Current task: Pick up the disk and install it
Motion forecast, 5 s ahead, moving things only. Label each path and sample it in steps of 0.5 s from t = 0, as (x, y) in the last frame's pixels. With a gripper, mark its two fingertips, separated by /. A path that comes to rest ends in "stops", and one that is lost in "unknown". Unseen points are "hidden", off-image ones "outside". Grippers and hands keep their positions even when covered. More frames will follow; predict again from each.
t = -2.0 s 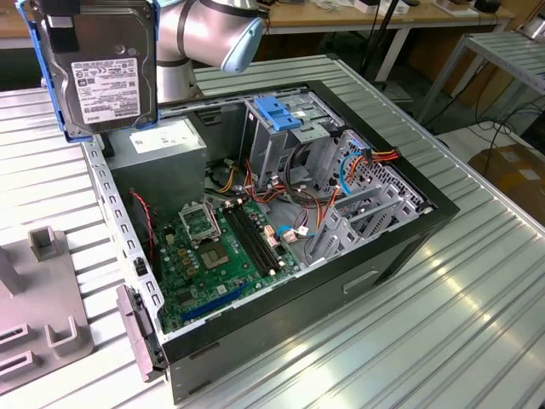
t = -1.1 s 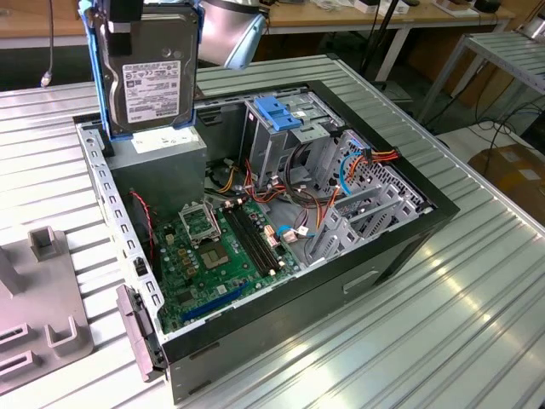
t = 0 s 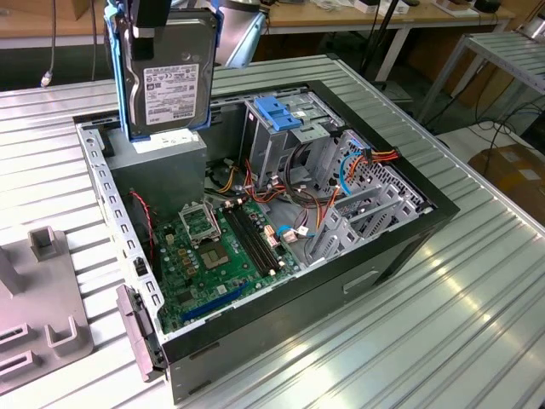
hard disk in blue caddy: (164, 72) (173, 77) (182, 80) (191, 84) (199, 89) (206, 91) (209, 93) (210, 94) (211, 95) stops
gripper: (141, 47)/(150, 61) (149, 50)/(159, 65) (157, 54)/(167, 68) (168, 58)/(178, 72) (174, 62)/(184, 77) (181, 66)/(191, 80) (185, 68)/(195, 82) (186, 68)/(196, 82) (187, 69)/(197, 84) stops

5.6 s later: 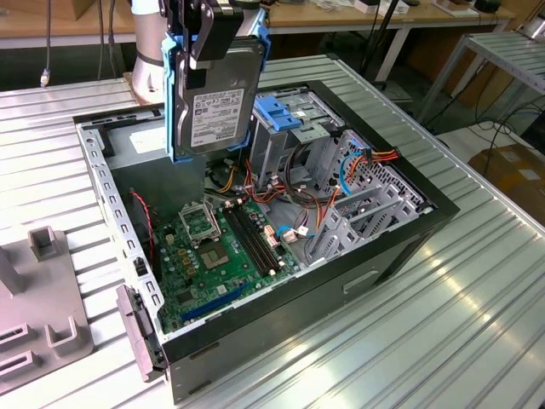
hard disk in blue caddy: (215, 98) (215, 98) (216, 100) (221, 106) (225, 111) (229, 116) (233, 122) (236, 125) (242, 124) (247, 124) (251, 123)
gripper: (189, 73)/(200, 87) (190, 73)/(200, 88) (190, 73)/(201, 88) (197, 82)/(208, 97) (202, 89)/(213, 105) (206, 94)/(218, 111) (209, 99)/(221, 115) (211, 100)/(223, 117) (219, 99)/(232, 116) (224, 99)/(236, 115) (228, 98)/(241, 114)

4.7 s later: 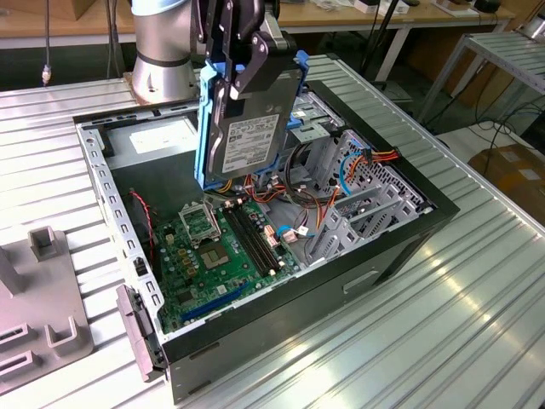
hard disk in blue caddy: (249, 124) (252, 122) (254, 122) (254, 123) (259, 126) (269, 134) (279, 141) (293, 138) (303, 135) (313, 140) (324, 145)
gripper: (226, 98)/(238, 115) (229, 98)/(241, 114) (230, 97)/(243, 113) (231, 97)/(243, 113) (236, 103)/(249, 120) (246, 115)/(260, 133) (258, 115)/(272, 133) (270, 113)/(284, 130) (283, 111)/(297, 127) (292, 118)/(306, 135) (305, 120)/(320, 137)

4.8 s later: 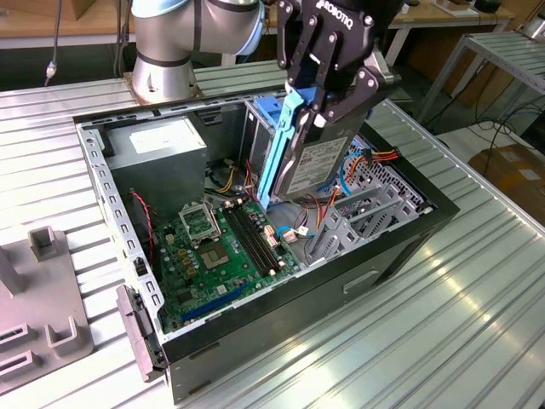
hard disk in blue caddy: (318, 145) (333, 143) (347, 141) (355, 140) (360, 139) (364, 140) (368, 141) (371, 142) (376, 143) (381, 144) (385, 144)
gripper: (299, 121)/(315, 138) (315, 119)/(330, 136) (330, 117)/(345, 133) (339, 116)/(354, 131) (344, 116)/(359, 131) (347, 118)/(362, 134) (351, 119)/(366, 135) (356, 120)/(371, 135) (365, 120)/(380, 136) (371, 121)/(386, 137) (374, 123)/(389, 138)

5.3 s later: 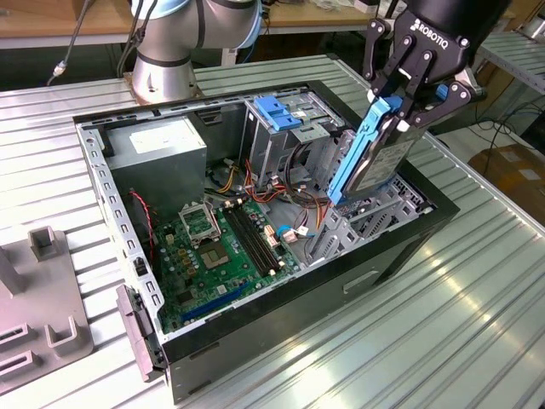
hard disk in blue caddy: (388, 145) (392, 147) (395, 148) (396, 150) (395, 151) (394, 153) (393, 154) (392, 156) (391, 157) stops
gripper: (375, 123)/(390, 138) (381, 126)/(397, 141) (383, 127)/(399, 142) (382, 129)/(398, 144) (381, 131)/(397, 146) (381, 132)/(396, 147) (380, 133)/(396, 147) (379, 133)/(395, 148) (378, 135)/(394, 150) (377, 138)/(392, 152) (376, 141)/(391, 155)

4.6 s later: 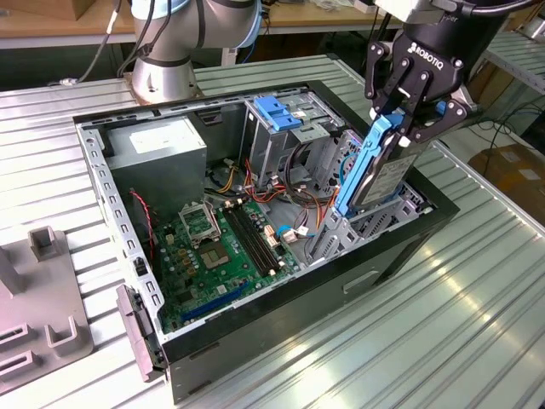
hard disk in blue caddy: (390, 159) (389, 161) (388, 163) (388, 163) (387, 164) (387, 165) (384, 170) (381, 175) (379, 179) (376, 184) (374, 188)
gripper: (377, 138)/(392, 153) (376, 141)/(390, 155) (374, 143)/(389, 157) (374, 143)/(389, 157) (374, 144)/(389, 158) (373, 146)/(388, 160) (371, 150)/(385, 164) (368, 155)/(382, 169) (366, 159)/(379, 174) (362, 166)/(376, 180) (360, 170)/(373, 184)

